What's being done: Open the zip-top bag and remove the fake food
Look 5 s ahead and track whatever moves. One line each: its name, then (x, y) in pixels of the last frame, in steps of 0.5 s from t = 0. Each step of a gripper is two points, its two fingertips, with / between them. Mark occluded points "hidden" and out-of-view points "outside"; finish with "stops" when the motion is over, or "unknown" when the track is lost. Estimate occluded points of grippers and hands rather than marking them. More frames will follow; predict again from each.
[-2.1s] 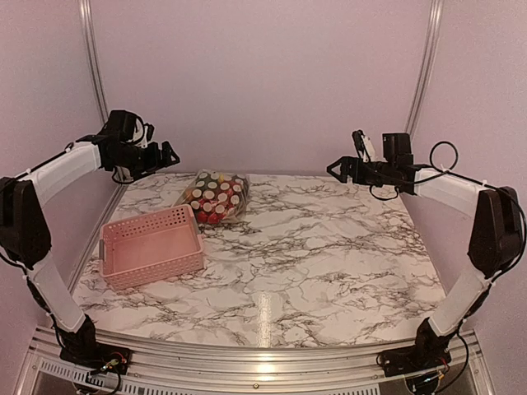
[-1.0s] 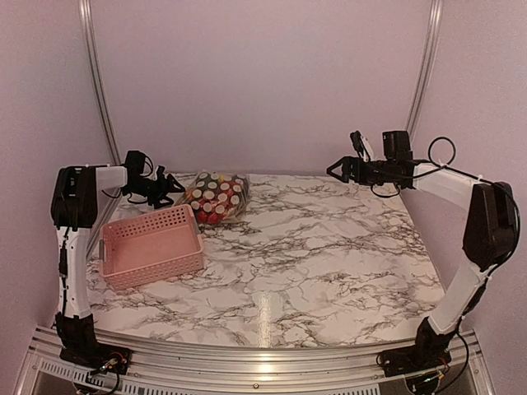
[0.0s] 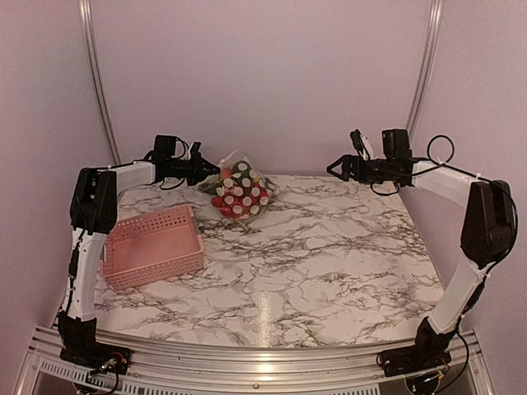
clear polka-dot zip-top bag: (238, 189) (265, 194) (279, 234) (283, 259) (294, 274) (288, 277) (285, 279) (283, 280) (283, 282) (288, 286) (289, 288)
red-orange toy mango: (226, 174) (266, 177) (279, 215) (286, 245) (292, 253) (292, 257) (289, 259) (288, 260) (286, 265) (291, 267) (288, 269)
green toy cucumber: (214, 184) (252, 186) (256, 223) (259, 248) hidden hidden hidden hidden hidden hidden hidden
dark green toy avocado: (241, 171) (280, 181) (295, 229) (299, 261) (304, 280) (299, 284) (294, 286) (292, 285) (293, 285) (297, 288) (298, 291)
yellow toy lemon: hidden hidden (302, 217) (308, 248) (317, 264) (312, 270) (307, 273) (306, 272) (308, 271) (313, 271) (316, 278)
red toy apple: (257, 195) hidden hidden (291, 233) hidden hidden hidden hidden hidden hidden hidden
dark purple toy eggplant: (264, 192) (280, 208) (305, 245) hidden hidden hidden hidden hidden hidden hidden hidden
bunch of small red toy fruits: (230, 205) (251, 210) (263, 250) (258, 271) (268, 282) (264, 285) (261, 286) (260, 286) (259, 290) (263, 293) (263, 295)
robot's left gripper: (220, 172)/(220, 172) (264, 170)/(264, 170) (270, 213)/(270, 213) (288, 251)/(288, 251) (280, 269)/(280, 269) (273, 269)/(273, 269) (269, 269)/(269, 269) (269, 267)/(269, 267) (291, 249)/(293, 263) (297, 258)/(298, 261) (254, 256)/(255, 259)
robot's right gripper: (328, 170)/(346, 174) (332, 162)/(350, 164) (342, 152)/(359, 147) (356, 182)/(370, 172) (352, 227)/(360, 210) (331, 270)/(333, 249) (319, 275)/(321, 257) (314, 266)/(315, 260) (316, 262)/(316, 262) (319, 259)/(319, 259) (324, 263)/(324, 263)

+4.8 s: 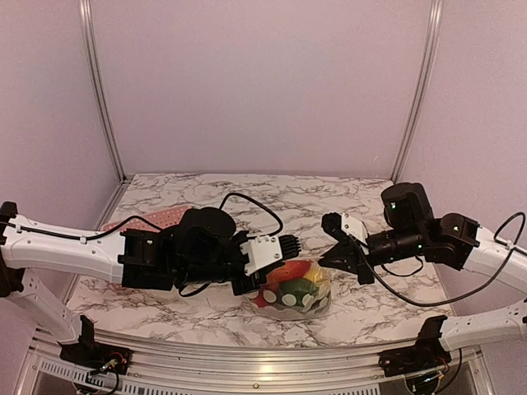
clear polka-dot zip-top bag: (290, 289) (287, 287) (286, 276) (285, 270) (287, 272) (289, 274) (289, 274) (286, 268) (288, 260) stops
red-orange toy mango: (288, 270) (289, 269) (289, 262) (288, 261) (288, 265) (288, 266) (287, 264) (286, 262) stops
green toy cucumber: hidden (262, 266) (266, 256) (273, 249) (277, 251) (278, 253) (277, 251) (275, 247) (279, 244) stops
dark green toy avocado: (297, 290) (300, 291) (297, 285) (292, 283) (292, 285) (293, 287) (292, 287) (289, 285) (293, 282) stops
yellow toy lemon: (315, 275) (317, 282) (313, 277) (307, 272) (305, 274) (306, 276) (305, 273) (306, 273) (311, 270) stops
dark purple toy eggplant: hidden (311, 311) (310, 301) (311, 292) hidden hidden (311, 290) (312, 291) (316, 287) (318, 283) (319, 282)
bunch of small red toy fruits: (263, 295) (263, 295) (262, 282) (259, 277) (260, 280) (263, 281) (262, 279) (261, 274) (264, 267) stops
robot's left gripper: (281, 259)/(281, 262) (240, 254)/(241, 257) (247, 232)/(248, 235) (253, 246)/(254, 249) (254, 250)/(255, 253) (255, 251)/(255, 254) (254, 250)/(254, 253) (230, 206)/(252, 248) (182, 202)/(219, 212) (217, 228)/(250, 246) (252, 214)/(265, 245)
robot's right gripper: (321, 262)/(321, 262) (325, 262)/(325, 262) (319, 245)/(319, 245) (308, 271)/(311, 247) (291, 236)/(298, 216) (285, 241)/(290, 227) (286, 237)/(286, 237) (289, 224)/(289, 224) (292, 215)/(292, 215) (290, 213)/(290, 213) (281, 221)/(281, 221)

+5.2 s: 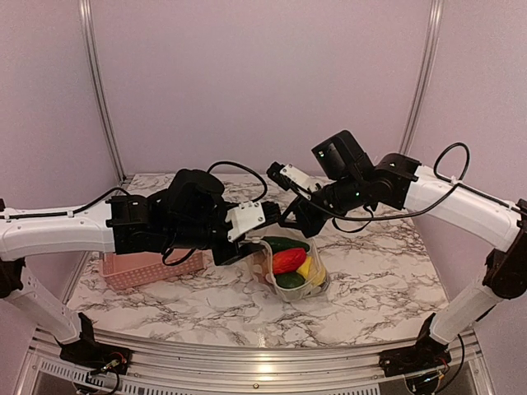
clear polka-dot zip-top bag: (290, 262) (289, 263) (292, 265) (292, 265) (282, 263) (276, 258) (274, 249) (287, 238) (280, 244) stops
red-orange toy mango: (287, 260) (287, 260) (289, 257) (289, 257) (281, 262) (274, 261) (269, 252) (275, 234) (267, 237) stops
green toy cucumber: (281, 245) (281, 246) (281, 244) (280, 244) (273, 247) (265, 246) (262, 238) (283, 222) (278, 227) stops
dark green toy avocado: (290, 281) (291, 281) (294, 281) (294, 282) (287, 284) (280, 281) (274, 271) (275, 253) (267, 256) stops
yellow toy lemon: (310, 270) (310, 269) (310, 266) (309, 266) (307, 268) (302, 265) (296, 256) (302, 257) (295, 260) stops
dark purple toy eggplant: (319, 282) (319, 282) (319, 282) (318, 282) (317, 280) (312, 275) (304, 264) (314, 266) stops
bunch of small red toy fruits: (263, 268) (263, 268) (266, 267) (266, 266) (262, 265) (259, 264) hidden (278, 225) (274, 229) stops
robot's left gripper: (256, 225)/(262, 248) (259, 236)/(260, 247) (252, 235)/(252, 238) (241, 233)/(241, 235) (221, 203)/(236, 229) (193, 214)/(227, 212) (217, 263)/(249, 258) (227, 235)/(244, 231) (224, 233)/(251, 229) (254, 204)/(281, 216) (253, 220)/(280, 238)
robot's right gripper: (280, 223)/(280, 223) (282, 227)/(282, 227) (288, 232)/(288, 232) (295, 234)/(295, 234) (284, 224)/(284, 224) (262, 218)/(262, 218) (267, 202)/(267, 202) (298, 197)/(298, 197) (284, 206)/(284, 206) (283, 208)/(283, 208) (286, 211)/(286, 211)

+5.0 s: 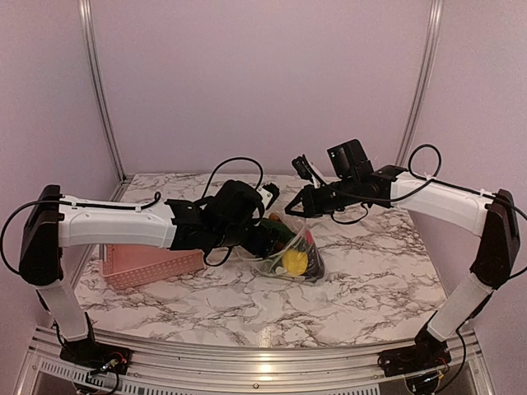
red-orange toy mango: (267, 238) (263, 232) (238, 208) (169, 198) (152, 227) (164, 235) (155, 246) stops
robot's left gripper: (252, 221)/(279, 238) (257, 228)/(266, 234) (242, 196)/(253, 199) (143, 193)/(150, 188) (143, 228)/(149, 221) (155, 225)/(165, 214) (171, 199)/(187, 185) (246, 220)/(262, 207) (265, 239)/(278, 225) (266, 240)/(277, 227) (261, 228)/(269, 218)
robot's right gripper: (286, 211)/(286, 211) (286, 211)/(286, 211) (287, 210)/(287, 210) (288, 210)/(288, 210) (287, 211)/(287, 211) (286, 211)/(286, 211) (285, 212)/(285, 212) (278, 207)/(278, 207) (273, 207)/(273, 207) (273, 213)/(273, 213) (280, 219)/(280, 219)

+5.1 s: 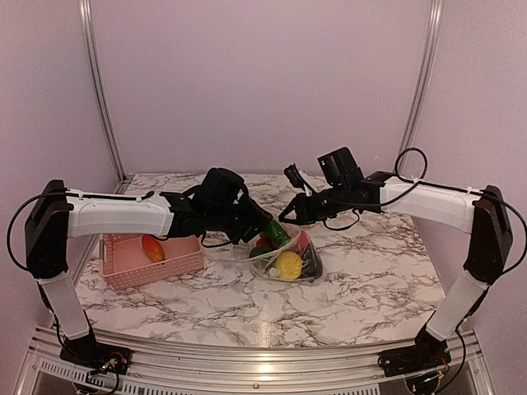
clear polka-dot zip-top bag: (281, 251) (282, 248) (277, 248) (280, 242) (287, 234) (304, 228) (317, 224) (302, 229) (300, 239) (300, 244) (300, 247)
green toy cucumber: (273, 230) (268, 240) (275, 233) (204, 190) (167, 223) (171, 235) (177, 236) (186, 239) stops
dark green toy avocado: (262, 256) (264, 256) (259, 253) (263, 247) (269, 242) (287, 237) (303, 241) (289, 242) (286, 254) stops
yellow toy lemon: (288, 266) (293, 267) (284, 267) (287, 262) (293, 258) (310, 250) (329, 246) (315, 250) (311, 259) (311, 262) (309, 265)
red toy apple: (297, 241) (287, 240) (284, 237) (288, 235) (296, 233) (315, 228) (328, 221) (320, 224) (317, 231) (316, 234) (316, 241)
dark purple toy eggplant: (310, 263) (310, 263) (304, 264) (305, 264) (309, 262) (327, 255) (346, 243) (335, 246) (333, 249) (333, 250) (333, 253)
bunch of small red toy fruits: (268, 239) (267, 237) (262, 232) (266, 228) (274, 223) (294, 218) (307, 219) (296, 218) (290, 230) stops
robot's left gripper: (262, 227)/(270, 217) (261, 234)/(268, 223) (274, 227)/(279, 215) (201, 179)/(205, 168) (159, 222)/(165, 213) (165, 230)/(173, 222) (162, 239)/(176, 226) (157, 217)/(176, 198) (228, 217)/(245, 203) (276, 240)/(290, 232) (269, 259)/(290, 255)
robot's right gripper: (281, 218)/(281, 218) (287, 216)/(287, 216) (287, 216)/(287, 216) (294, 209)/(294, 209) (305, 189)/(305, 189) (320, 180)/(320, 180) (314, 182)/(314, 182) (293, 186)/(293, 186) (286, 207)/(286, 207) (287, 215)/(287, 215) (295, 231)/(295, 231)

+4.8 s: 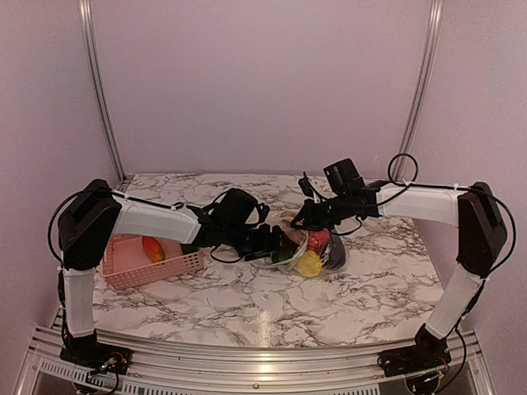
clear polka-dot zip-top bag: (300, 246) (300, 247) (300, 248) (298, 246) (298, 246) (299, 241) (292, 239) (283, 244) (279, 245) stops
dark green toy avocado: (283, 254) (282, 255) (274, 252) (236, 225) (161, 223) (165, 237) (168, 244) stops
yellow toy lemon: (309, 264) (308, 266) (308, 266) (308, 266) (309, 266) (310, 261) (304, 259) (293, 263) (287, 265) (284, 264) (282, 264)
red toy apple: (317, 239) (316, 243) (315, 244) (315, 244) (317, 242) (318, 235) (310, 233) (299, 235) (293, 236) stops
dark purple toy eggplant: (333, 253) (333, 255) (333, 255) (333, 255) (333, 255) (333, 251) (325, 251) (315, 254) (309, 255) stops
bunch of small red toy fruits: (289, 230) (289, 230) (289, 230) (289, 230) (288, 230) (289, 229) (283, 228) (272, 233) (267, 236) stops
robot's left gripper: (270, 254)/(290, 248) (271, 261)/(293, 260) (268, 256)/(283, 256) (234, 231)/(248, 226) (156, 229)/(169, 221) (156, 237)/(179, 226) (211, 216)/(231, 208) (256, 227)/(271, 223) (261, 227)/(273, 225) (252, 233)/(269, 229) (261, 230)/(271, 227)
robot's right gripper: (292, 225)/(292, 225) (295, 237)/(295, 237) (296, 236)/(296, 236) (297, 234)/(297, 234) (295, 230)/(295, 230) (288, 214)/(288, 214) (276, 197)/(276, 197) (275, 207)/(275, 207) stops

